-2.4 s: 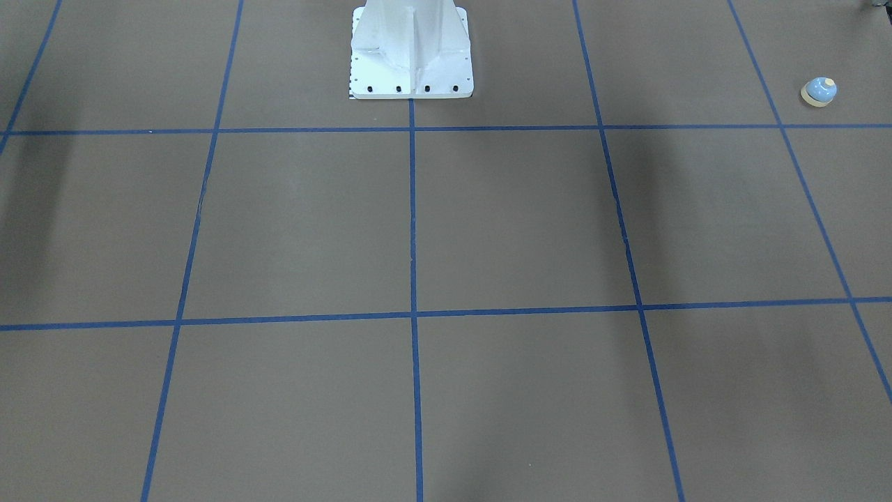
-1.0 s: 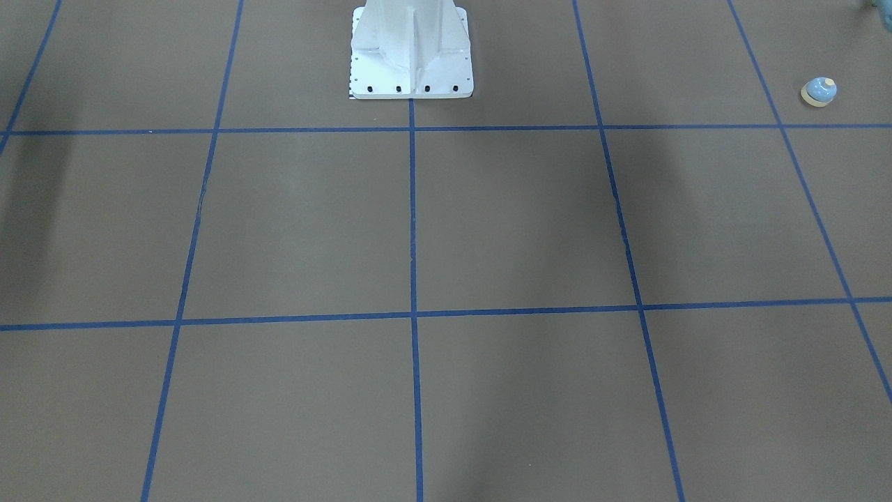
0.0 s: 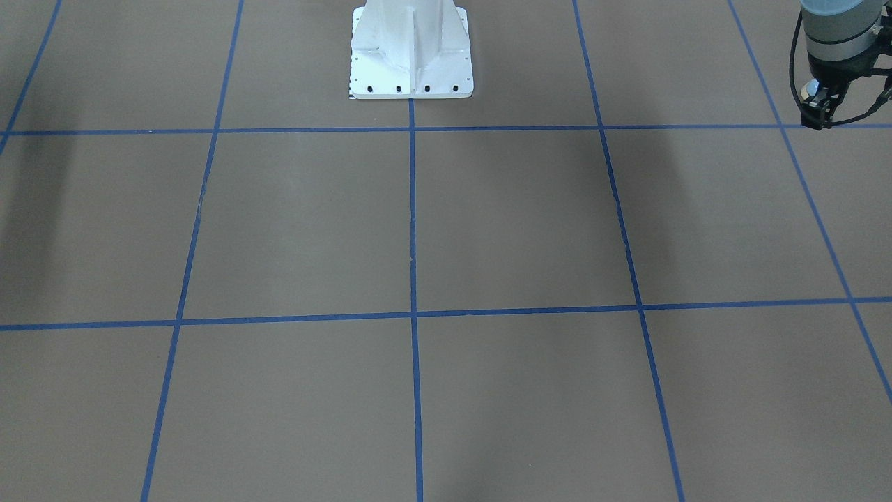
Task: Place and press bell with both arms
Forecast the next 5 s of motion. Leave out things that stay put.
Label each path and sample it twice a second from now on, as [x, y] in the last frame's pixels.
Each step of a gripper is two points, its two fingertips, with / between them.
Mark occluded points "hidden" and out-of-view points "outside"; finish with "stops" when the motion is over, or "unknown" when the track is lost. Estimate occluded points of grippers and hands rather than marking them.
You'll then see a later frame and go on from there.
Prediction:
robot's left gripper: [864, 77]/[827, 124] [883, 29]/[873, 80] [869, 24]/[880, 68] [836, 49]/[852, 87] [827, 60]/[846, 95] [822, 71]/[840, 105] [821, 76]/[839, 109] [814, 72]/[832, 105] [806, 68]/[823, 101] [812, 65]/[830, 97] [818, 64]/[836, 96]

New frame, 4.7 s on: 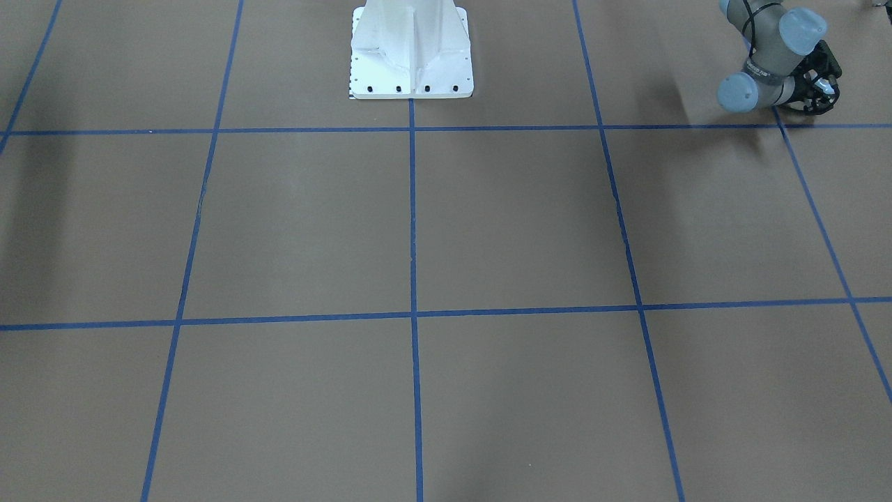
small blue bell: [818, 92] [818, 92] [818, 92] [819, 90] [829, 76] [838, 62] [839, 62] [818, 102] [761, 158] [673, 224] [591, 259]
robot's left gripper: [814, 64]/[832, 97] [819, 64]/[837, 96] [817, 65]/[835, 98] [816, 66]/[833, 97] [822, 69]/[834, 91] [838, 54]/[849, 77] [851, 22]/[857, 50] [835, 55]/[834, 87] [786, 149]/[770, 184] [689, 230]/[656, 255] [603, 299]/[565, 309]

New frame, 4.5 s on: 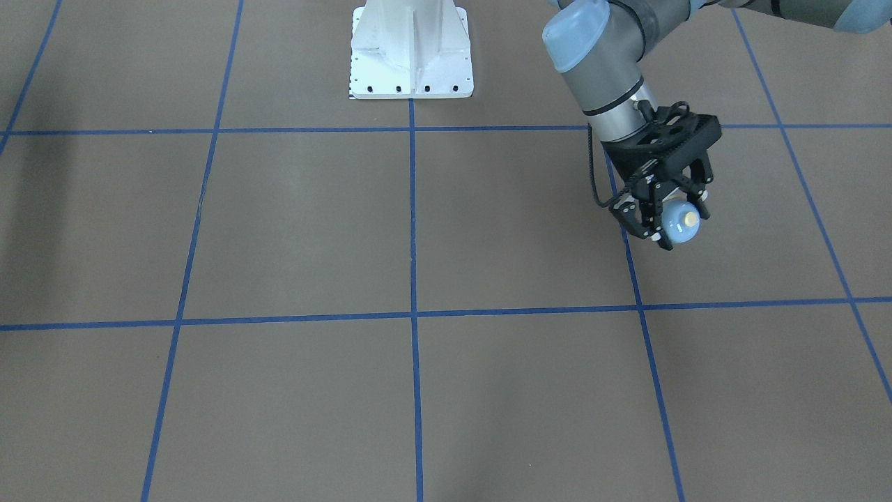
small blue bell: [680, 220] [598, 256] [517, 291] [477, 289] [438, 286] [402, 283] [395, 280] [389, 277] stops
robot's left gripper: [700, 222]/[668, 249] [610, 294]/[572, 306] [537, 309]/[497, 307] [455, 306]/[417, 300] [427, 310]/[392, 303] [414, 299]/[380, 292] [400, 295]/[367, 288] [400, 292]/[366, 285] [406, 287]/[357, 276] [406, 306]/[354, 292] [488, 351]/[429, 336]

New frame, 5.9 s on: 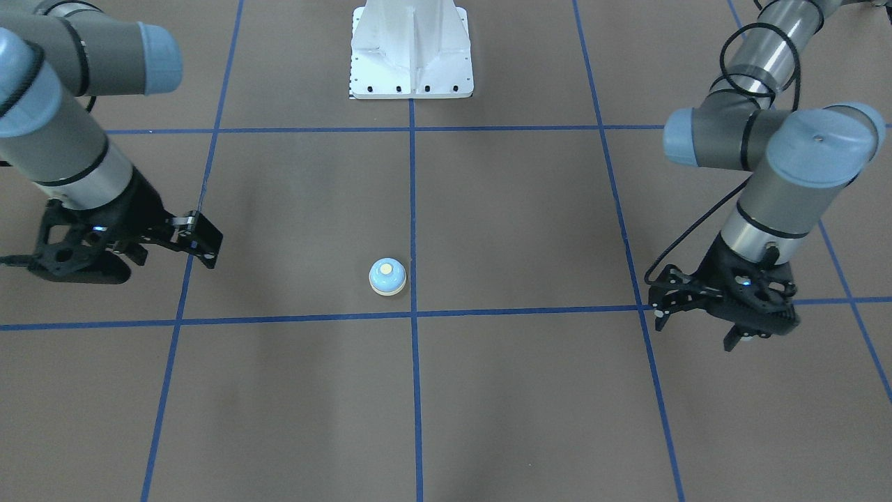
robot's left gripper: [720, 347]/[657, 328] [794, 323]/[731, 302] [817, 318]/[753, 297] [817, 318]/[754, 297] [815, 318]/[752, 297] [814, 318]/[752, 297] [814, 318]/[751, 297] [815, 319]/[752, 297] [817, 316]/[754, 295] [883, 300]/[818, 277] outside
robot's right gripper: [211, 261]/[147, 258] [329, 270]/[275, 265] [393, 278]/[351, 271] [384, 271]/[382, 271] [386, 272]/[386, 272] [383, 275]/[383, 275] [382, 275]/[382, 275] [385, 277]/[385, 277] [371, 272]/[349, 269] [255, 255]/[196, 253] [47, 239]/outside

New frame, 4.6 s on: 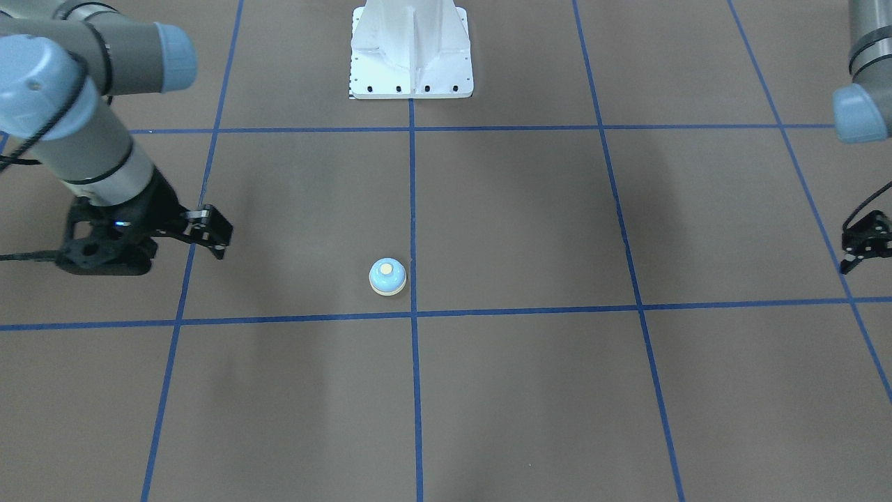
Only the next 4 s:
robot's left gripper: outside/[844, 271] outside outside outside stops
robot's right gripper: [219, 252]/[157, 251] [5, 232]/outside outside outside outside outside stops

